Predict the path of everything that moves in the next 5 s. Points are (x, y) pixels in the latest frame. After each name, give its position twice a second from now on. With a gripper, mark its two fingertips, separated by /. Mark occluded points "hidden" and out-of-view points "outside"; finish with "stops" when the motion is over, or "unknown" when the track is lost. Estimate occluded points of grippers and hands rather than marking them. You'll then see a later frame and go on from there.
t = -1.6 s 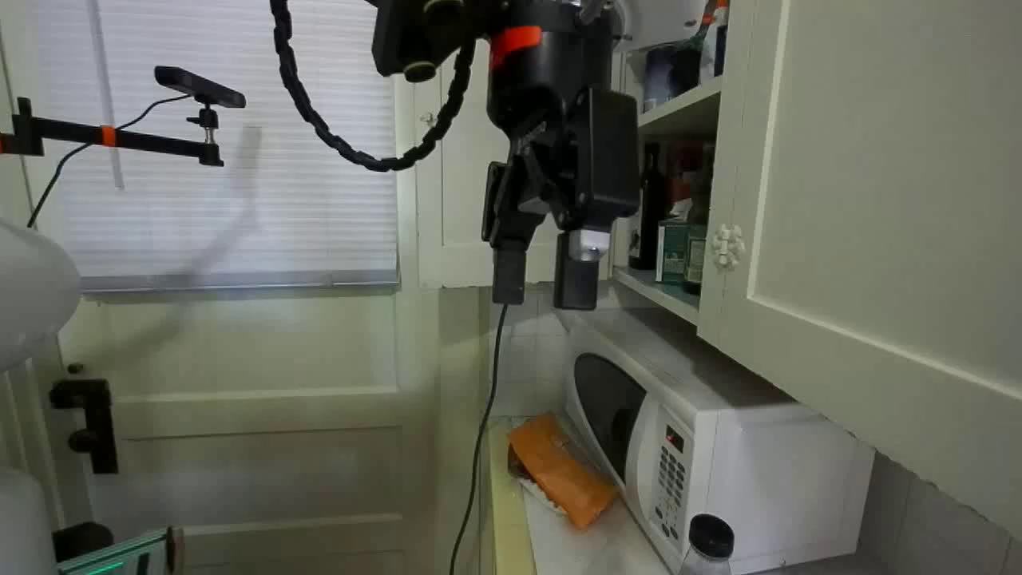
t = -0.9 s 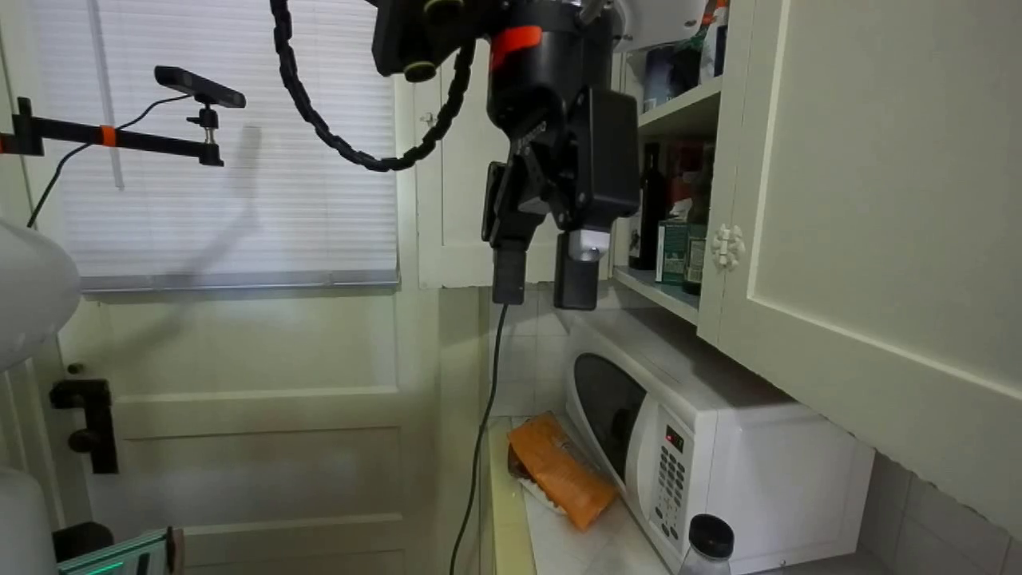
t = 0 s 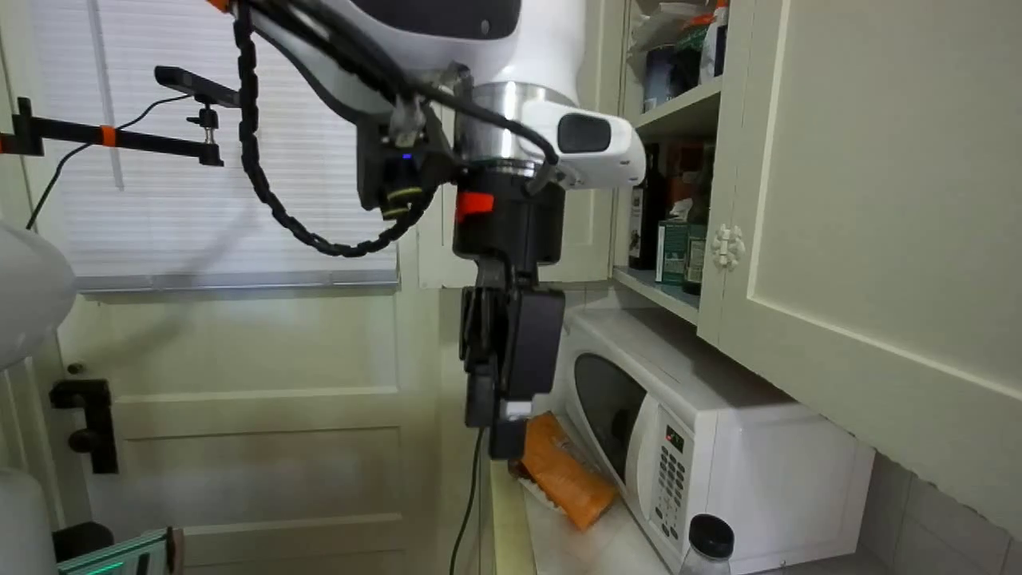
gripper: (509, 457)/(481, 428) (555, 494)/(551, 487) (561, 511)/(560, 511) (546, 558)/(546, 558) outside outside outside outside outside outside outside

